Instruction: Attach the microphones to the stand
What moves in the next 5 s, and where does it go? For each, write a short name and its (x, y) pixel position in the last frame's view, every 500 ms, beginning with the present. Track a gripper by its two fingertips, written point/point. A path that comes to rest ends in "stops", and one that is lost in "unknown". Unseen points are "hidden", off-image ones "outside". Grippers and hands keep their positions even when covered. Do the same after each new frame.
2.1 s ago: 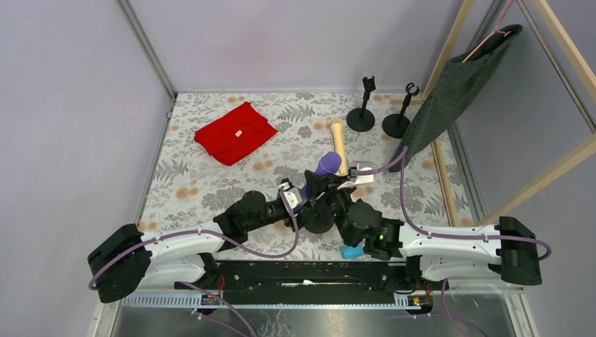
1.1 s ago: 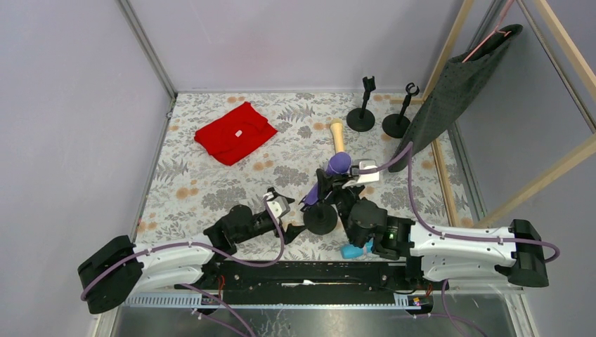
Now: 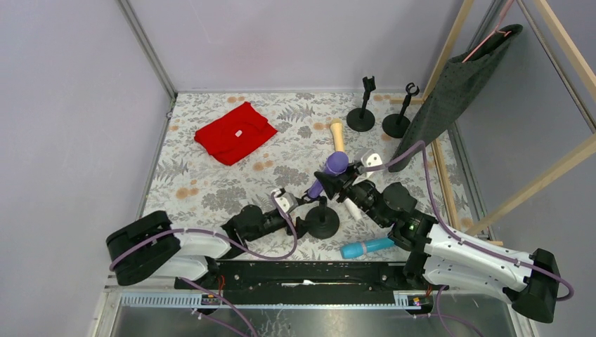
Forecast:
purple microphone: (329, 174) (335, 170) (341, 168) (341, 176) (339, 183) (328, 186) (317, 194) (311, 193) (309, 187) stops
black round-base microphone stand: (322, 216) (322, 214) (321, 214) (319, 218) (316, 221) (313, 223) stops
robot's left gripper: (308, 202)/(319, 221) (319, 202)/(335, 221) (327, 193)/(340, 202) (329, 195)/(334, 199) (324, 208)/(327, 213) (321, 210)/(323, 216) (319, 212)/(322, 218) stops
robot's right gripper: (316, 172)/(325, 165) (330, 160)/(341, 159) (334, 161)/(345, 161) (336, 168)/(346, 168) (331, 182)/(341, 178) (315, 189)/(326, 182) (305, 198)/(314, 188) (300, 196)/(310, 187) (295, 192)/(306, 184) (295, 190)/(307, 183) (306, 209)/(310, 207)

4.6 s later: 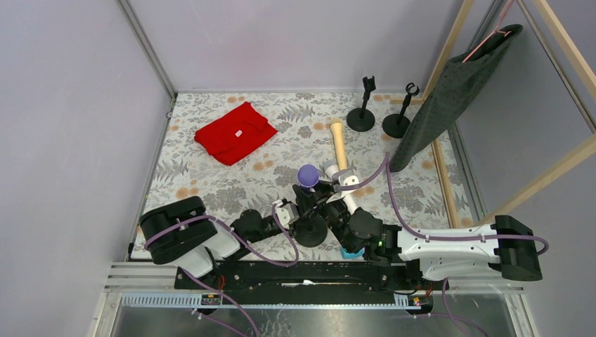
purple microphone: (308, 182) (309, 190) (313, 198) (318, 204) stops
robot's left gripper: (318, 212)/(320, 218) (317, 216)/(319, 221) (320, 222)/(321, 227) stops
robot's right gripper: (294, 189)/(307, 183) (307, 210)/(310, 208) (308, 215)/(314, 212) (313, 220)/(330, 209) (311, 215)/(333, 194) (303, 207)/(324, 189) (309, 198)/(321, 189) (305, 200)/(317, 191) (303, 202)/(315, 194) stops

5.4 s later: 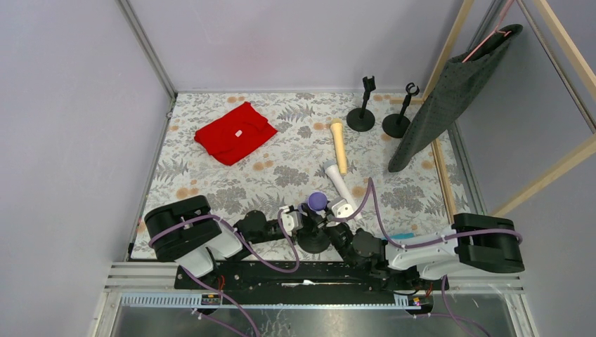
robot's left gripper: (322, 223)/(323, 227) (322, 222)/(323, 227) (318, 210)/(325, 237) (320, 207)/(330, 226) (323, 207)/(330, 215) (322, 207)/(327, 213) (317, 216)/(318, 225) (316, 226)/(316, 235) stops
robot's right gripper: (304, 203)/(315, 197) (310, 215)/(326, 201) (324, 210)/(341, 199) (332, 208)/(351, 200) (336, 207)/(354, 200) (334, 211)/(351, 204) (327, 225)/(341, 206) (315, 229)/(328, 206) (316, 219)/(322, 206) (315, 214)/(320, 202) (316, 213)/(320, 202)

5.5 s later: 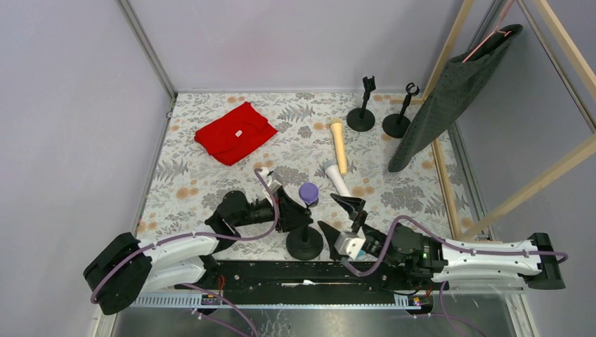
purple microphone: (309, 195) (270, 149) (209, 129) (176, 140) stops
black round-base microphone stand: (305, 234) (279, 185) (227, 158) (199, 162) stops
robot's left gripper: (312, 213)/(314, 219) (285, 157)/(289, 160) (211, 135)/(218, 134) (190, 148)/(197, 145) (187, 149)/(199, 143) (179, 154)/(201, 141) (183, 173)/(201, 155) (209, 182)/(224, 165) (256, 183)/(273, 175) (265, 178)/(282, 174) (267, 171)/(284, 171)
robot's right gripper: (318, 220)/(330, 195) (322, 221)/(338, 194) (319, 224)/(334, 197) (316, 226)/(332, 199) (315, 226)/(330, 200) (317, 226)/(332, 200) (320, 225)/(336, 199) (321, 213)/(343, 193) (339, 179)/(365, 173) (360, 154)/(385, 158) (354, 131)/(378, 134)

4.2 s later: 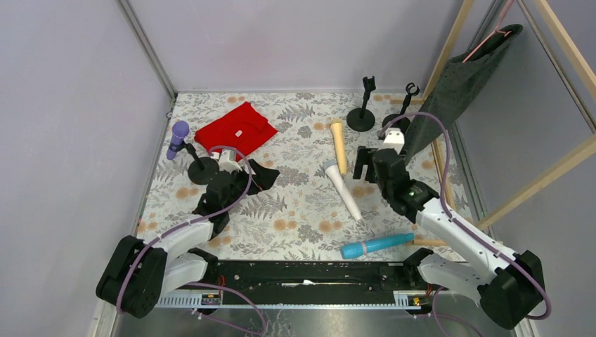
black round-base microphone stand: (363, 108) (363, 108) (363, 108) (363, 108) (363, 108) (360, 107) (351, 108) (313, 147) (289, 176) (282, 188) (283, 187)
dark grey garment on pink hanger: (452, 94) (452, 94) (453, 93) (455, 88) (460, 83) (456, 88) (452, 91) stops
robot's left gripper: (261, 176)/(278, 171) (267, 175)/(284, 173) (268, 170)/(285, 171) (268, 172)/(285, 172) (268, 172)/(285, 173) (269, 172)/(286, 173) (267, 170)/(284, 171) (244, 163)/(264, 160) (231, 164)/(252, 158) (236, 170)/(257, 166) (239, 176)/(260, 173)
robot's right gripper: (357, 163)/(384, 164) (358, 139)/(383, 144) (350, 126)/(373, 127) (353, 107)/(374, 109) (356, 103)/(369, 105) (361, 101)/(365, 101) (359, 88)/(363, 87) (299, 128)/(303, 125) (289, 179)/(292, 176) (280, 182)/(283, 179) (283, 188)/(295, 176)

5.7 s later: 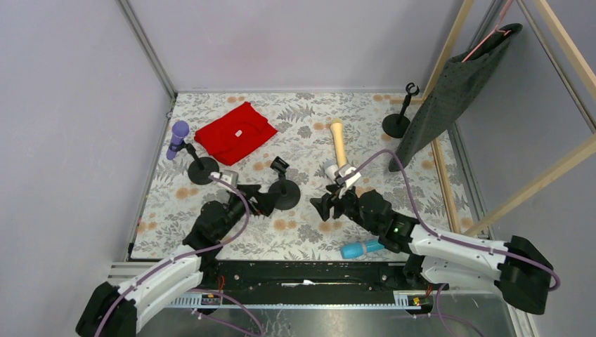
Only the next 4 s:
robot's left gripper: (261, 185)/(280, 191) (270, 177)/(290, 190) (279, 171)/(295, 183) (286, 167)/(297, 175) (286, 163)/(295, 169) (285, 161)/(297, 170) stops
robot's right gripper: (311, 199)/(326, 186) (320, 202)/(336, 190) (326, 202)/(342, 191) (331, 200)/(349, 192) (337, 197)/(357, 192) (330, 184)/(345, 179) (329, 180)/(340, 175) stops

